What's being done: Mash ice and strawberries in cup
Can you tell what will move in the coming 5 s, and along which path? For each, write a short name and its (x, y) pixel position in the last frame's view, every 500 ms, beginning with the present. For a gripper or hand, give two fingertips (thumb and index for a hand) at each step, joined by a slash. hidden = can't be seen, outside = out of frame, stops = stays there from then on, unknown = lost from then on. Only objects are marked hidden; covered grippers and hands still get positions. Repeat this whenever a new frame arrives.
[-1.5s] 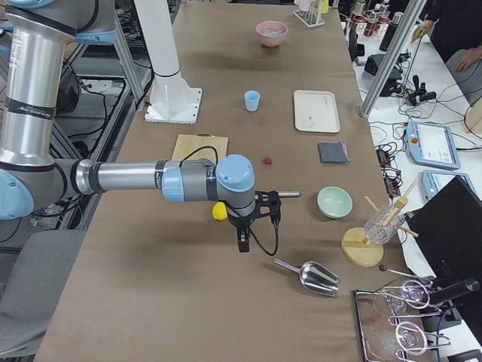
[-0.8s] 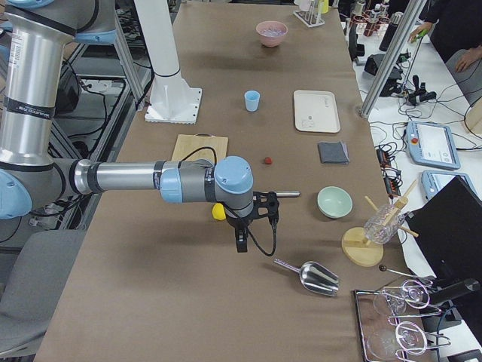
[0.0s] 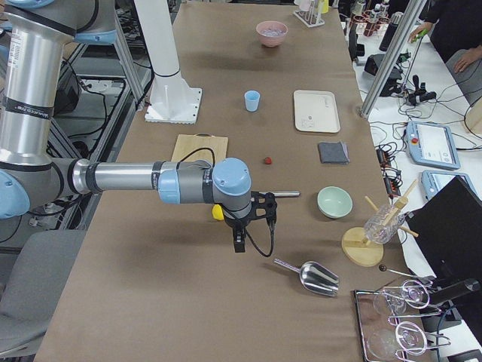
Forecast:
hand on the left: (420, 35)/(409, 41) (420, 35)/(409, 41) (420, 35)/(409, 41) (420, 35)/(409, 41) (430, 15)/(423, 19) outside outside outside outside outside outside
hand on the right: (459, 60)/(454, 70) (459, 60)/(454, 70) (459, 60)/(453, 70) (459, 60)/(453, 70) (465, 48)/(460, 57) outside outside outside outside outside outside
robot's left gripper: outside outside outside outside outside outside/(264, 4) (276, 12)/(267, 18) (274, 21)/(265, 26) (273, 25)/(265, 29) (272, 28)/(264, 32) (274, 30)/(266, 33)

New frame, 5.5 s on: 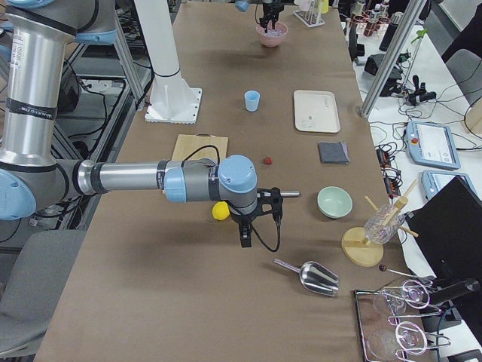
clear ice cube: (268, 32) (268, 32) (271, 30) (275, 26) (280, 23) (273, 42) (264, 64) (257, 83) hidden hidden hidden
robot's left gripper: (273, 30)/(266, 33) (270, 31)/(266, 33) (270, 31)/(267, 32) (272, 24)/(269, 25) (280, 22)/(278, 23) (277, 42)/(275, 43) (263, 71)/(262, 72) (255, 84)/(253, 86) (251, 89)/(250, 91) (257, 82)/(253, 87) (273, 59)/(267, 64)
robot's right gripper: (246, 215)/(248, 242) (247, 213)/(248, 239) (247, 211)/(248, 238) (247, 210)/(248, 237) (249, 208)/(251, 235) (255, 201)/(256, 228) (261, 194)/(263, 220) stops

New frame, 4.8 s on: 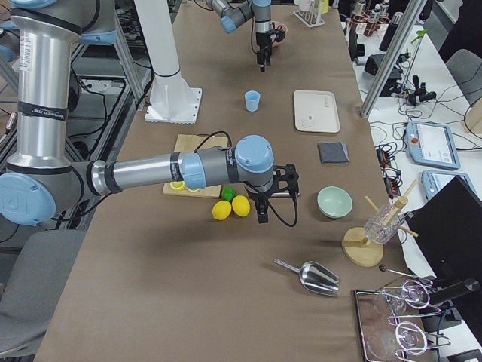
robot's left gripper: (267, 69)/(262, 74) (280, 43)/(273, 48) (276, 27)/(271, 32) (270, 22)/(269, 28) (270, 24)/(270, 31) (271, 26)/(271, 33) (272, 28)/(272, 35) (273, 30)/(274, 36) (272, 31)/(273, 38) stops

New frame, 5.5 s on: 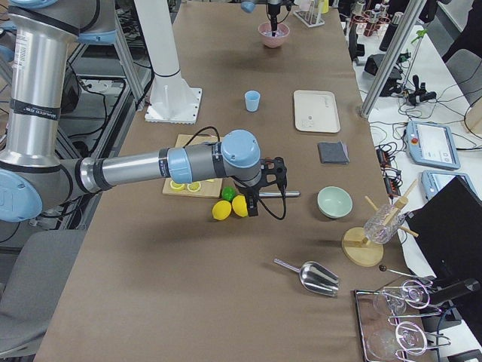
robot's left gripper: (273, 34)/(273, 37) (274, 27)/(274, 30) (280, 25)/(280, 27) (274, 49)/(274, 52) (262, 75)/(262, 78) (257, 87)/(257, 90) (254, 90)/(253, 95) (257, 81)/(257, 89) (266, 57)/(264, 64) (268, 40)/(266, 47) (268, 38)/(267, 45)
robot's right gripper: (251, 184)/(254, 210) (251, 185)/(254, 210) (252, 184)/(255, 210) (252, 185)/(255, 211) (252, 185)/(255, 211) (252, 185)/(255, 211) (252, 185)/(255, 211) (259, 176)/(263, 201) (272, 151)/(275, 172) (270, 144)/(273, 160) (266, 150)/(268, 165)

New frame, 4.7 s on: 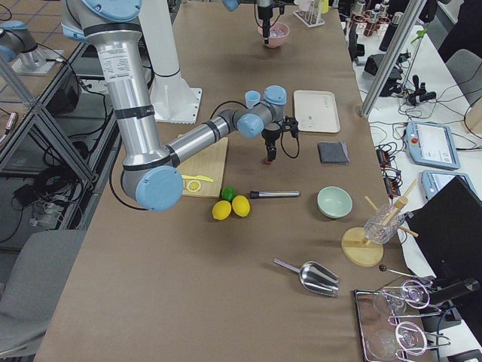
red strawberry: (267, 161) (267, 161) (267, 161) (269, 149) (273, 126) hidden hidden hidden hidden hidden hidden
robot's left gripper: (268, 38)/(267, 45) (268, 38)/(267, 45) (269, 38)/(267, 45) (269, 38)/(267, 45) (273, 29)/(270, 36) (277, 11)/(273, 18) (277, 6)/(274, 14) (276, 4)/(273, 12) (276, 3)/(273, 10) outside/(271, 5) outside
robot's right gripper: (268, 146)/(270, 161) (266, 151)/(269, 166) (268, 155)/(270, 168) (268, 157)/(269, 163) (274, 127)/(275, 132) (270, 94)/(271, 99) (255, 86)/(255, 91) (252, 90)/(252, 95) (256, 86)/(257, 98) (273, 105)/(275, 120) (286, 145)/(288, 161)

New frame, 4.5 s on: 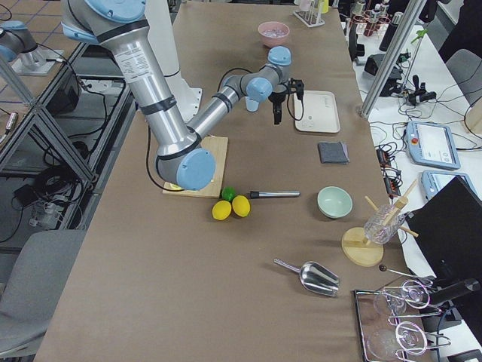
steel muddler with black tip: (275, 195) (275, 195) (275, 195) (275, 193) (275, 191) (276, 186) (274, 142) (273, 97) (271, 68) (266, 72) (261, 75)
robot's right gripper: (274, 107)/(276, 122) (286, 147)/(288, 163) (290, 174)/(293, 190) (290, 184)/(292, 199) (286, 188)/(288, 201) (288, 188)/(289, 193) (293, 149)/(295, 154) (282, 92)/(285, 96) (281, 54)/(284, 58) (278, 54)/(281, 59) (269, 63)/(272, 67)

